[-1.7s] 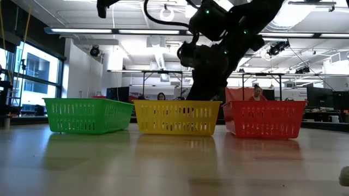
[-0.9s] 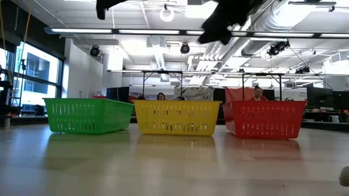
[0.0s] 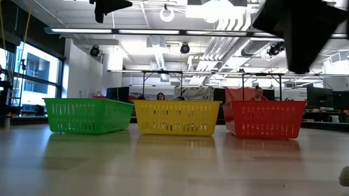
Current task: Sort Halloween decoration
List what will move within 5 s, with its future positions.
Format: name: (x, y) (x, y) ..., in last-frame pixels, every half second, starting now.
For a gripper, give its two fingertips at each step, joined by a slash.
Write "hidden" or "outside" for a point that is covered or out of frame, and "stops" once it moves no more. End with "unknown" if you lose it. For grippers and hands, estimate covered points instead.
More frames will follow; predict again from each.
small white toy bone: (347, 176) (346, 176) (345, 176) (345, 176) (341, 175) (324, 160) (304, 103) (283, 58) (254, 42) hidden hidden
robot's left gripper: (133, 4)/outside (132, 5)/outside (132, 5)/outside (132, 5)/outside (132, 5)/outside (132, 8)/outside stops
robot's right gripper: outside/(299, 74) outside/(342, 184) outside/(345, 190) outside/(320, 184) outside/(316, 183) (328, 188)/(320, 184) (304, 105)/(301, 104) (302, 62)/(302, 62) (236, 37)/(236, 38) (186, 74)/(186, 75) (182, 109)/(183, 109)

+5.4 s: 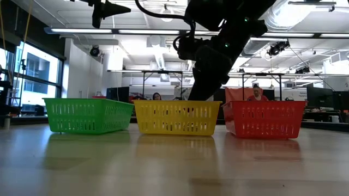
robot's left gripper: (131, 10)/outside (131, 10)/outside (133, 7)/outside (136, 12)/(137, 0) (77, 90)/(85, 91) (72, 115)/(81, 117) (72, 119)/(81, 120) (73, 121)/(79, 122) (76, 122)/(77, 122) (85, 106)/(86, 106) (133, 26)/(133, 25)
robot's right gripper: (187, 112)/(188, 112) (182, 91)/(183, 93) outside/(195, 0) outside outside outside/(203, 3) outside/(203, 5) stops

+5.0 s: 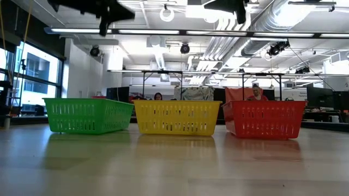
robot's left gripper: (134, 20)/(134, 19) outside outside (170, 58)/(170, 57) (168, 101)/(167, 99) (170, 4)/outside outside outside outside stops
robot's right gripper: outside/(203, 7) outside outside outside outside/(201, 0) outside outside (220, 29)/(225, 35) (270, 104)/(278, 104) (269, 125)/(276, 124) (269, 129)/(275, 128)

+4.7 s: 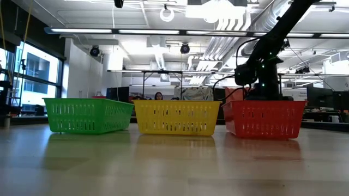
robot's right gripper: (270, 128)/(277, 127) (271, 129)/(273, 129) (267, 112)/(267, 112) (225, 56)/(225, 57) outside outside outside stops

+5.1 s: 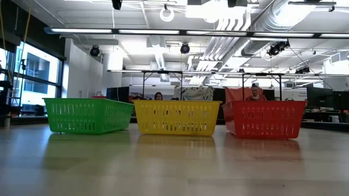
robot's right gripper: outside outside (173, 70)/(174, 71) (176, 102)/(176, 103) (176, 102)/(177, 104) (171, 89)/(175, 94) (187, 16)/(189, 23) outside outside outside outside

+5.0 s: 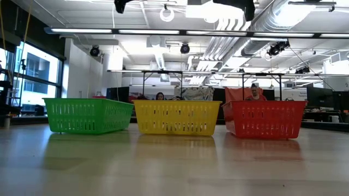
robot's left gripper: outside (161, 7)/outside outside (157, 4)/outside (142, 3)/outside stops
robot's right gripper: outside (230, 56)/(237, 61) (254, 84)/(262, 86) (262, 109)/(272, 109) (263, 122)/(272, 123) (263, 125)/(273, 126) (264, 128)/(273, 128) (266, 128)/(271, 128) (267, 121)/(271, 121) (255, 100)/(259, 101) (239, 75)/(242, 76)

